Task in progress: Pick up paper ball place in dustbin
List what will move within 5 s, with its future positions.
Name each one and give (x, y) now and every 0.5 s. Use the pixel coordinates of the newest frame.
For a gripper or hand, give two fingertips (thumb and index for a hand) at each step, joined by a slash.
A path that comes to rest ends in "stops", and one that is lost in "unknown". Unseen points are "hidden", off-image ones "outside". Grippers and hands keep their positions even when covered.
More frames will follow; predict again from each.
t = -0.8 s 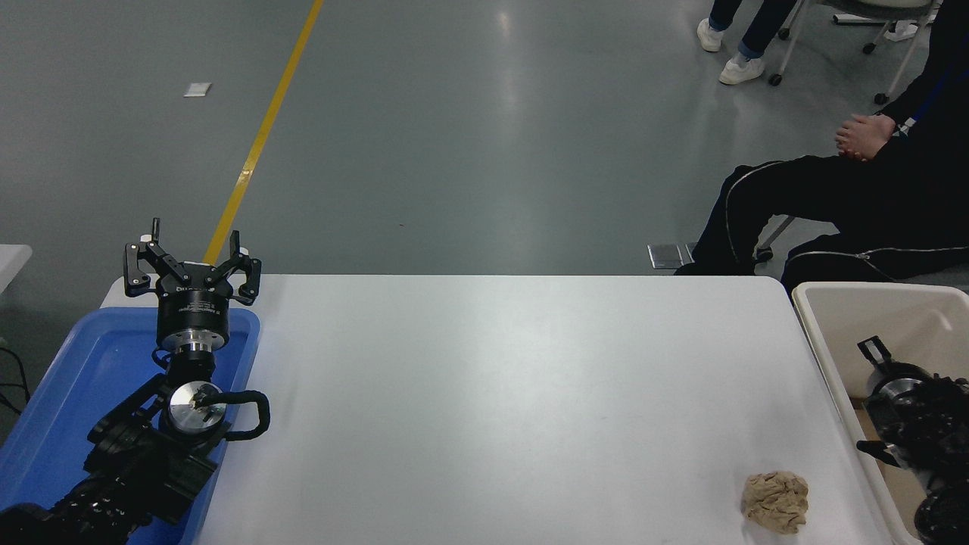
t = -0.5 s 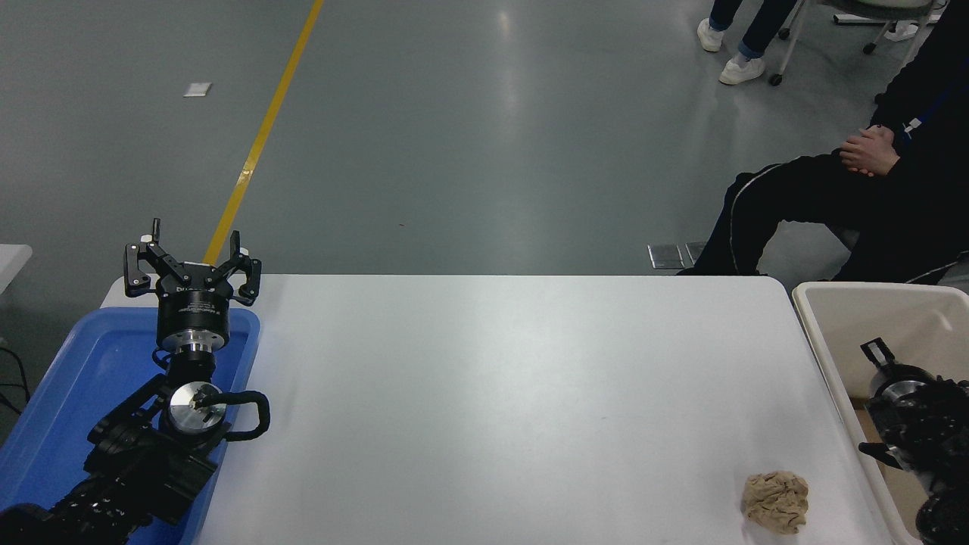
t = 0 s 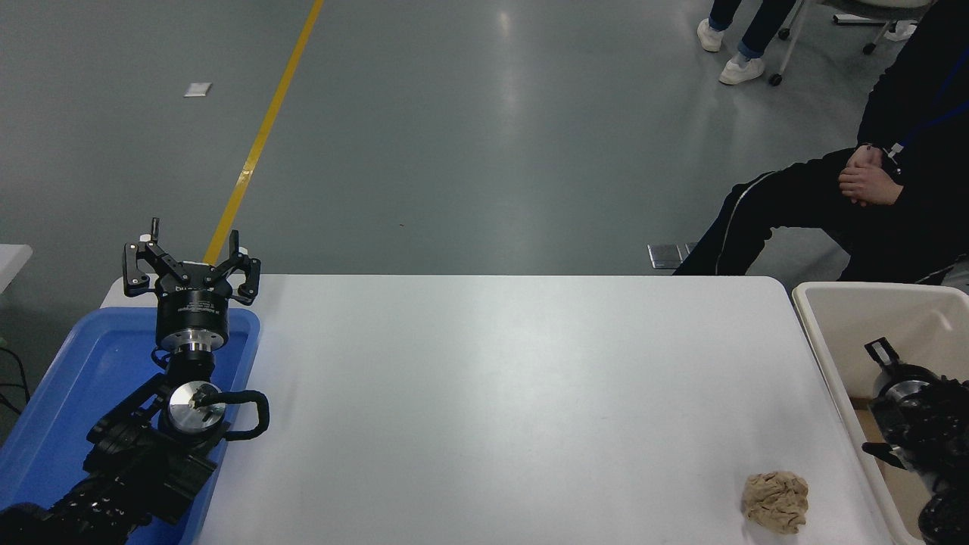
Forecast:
crumpled brown paper ball: (775, 501) (775, 501) (775, 501) (775, 501) (775, 501) (775, 501) (775, 501) (775, 501) (774, 502) (770, 504) (773, 480)
human hand on the left: (857, 156)/(842, 179) (863, 145)/(850, 165) (867, 135)/(855, 155) (871, 124)/(858, 144) (863, 112)/(851, 131) (852, 120)/(840, 140) stops
human hand on the right: (860, 163)/(840, 173) (866, 150)/(848, 159) (870, 141)/(854, 150) (874, 131)/(857, 139) (868, 112)/(849, 122) (857, 122)/(838, 131) stops
robot's right gripper: (897, 364)/(897, 364) (888, 324)/(917, 367) (853, 276)/(883, 327) (757, 247)/(805, 288) (709, 308)/(784, 336) (725, 342)/(814, 368) (793, 417)/(877, 458) (776, 489)/(846, 538) (761, 478)/(814, 534) (776, 503)/(776, 503) (772, 480)/(772, 480)

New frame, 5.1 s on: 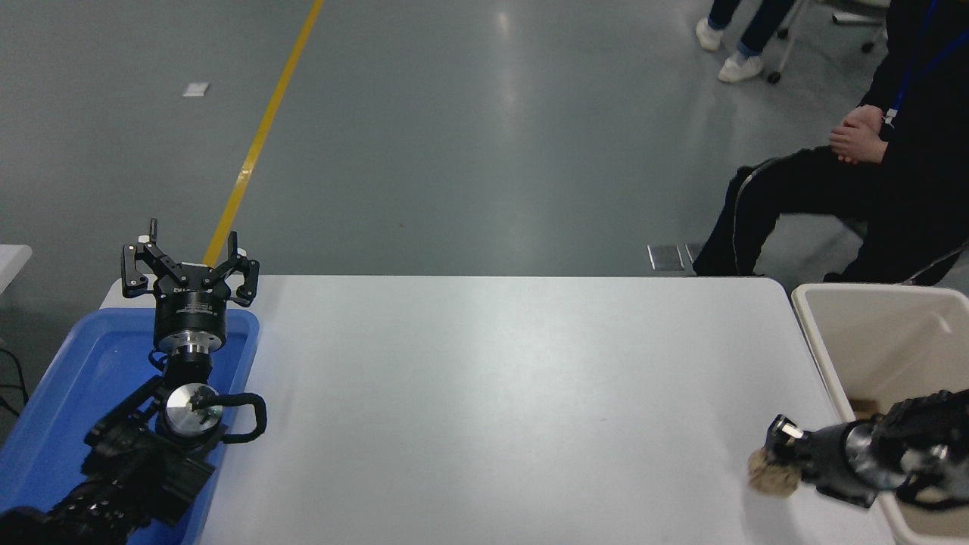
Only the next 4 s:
crumpled brown paper ball: (774, 472) (798, 378) (800, 327) (826, 301) (873, 330) (905, 342) (912, 357) hidden hidden
robot's right gripper: (778, 468)/(778, 468) (800, 371)/(800, 371) (793, 300)/(793, 300) (820, 298)/(820, 298) (875, 323)/(875, 323) (922, 336)/(922, 336) (896, 337)/(953, 379) (880, 342)/(933, 386) (828, 327)/(883, 364)

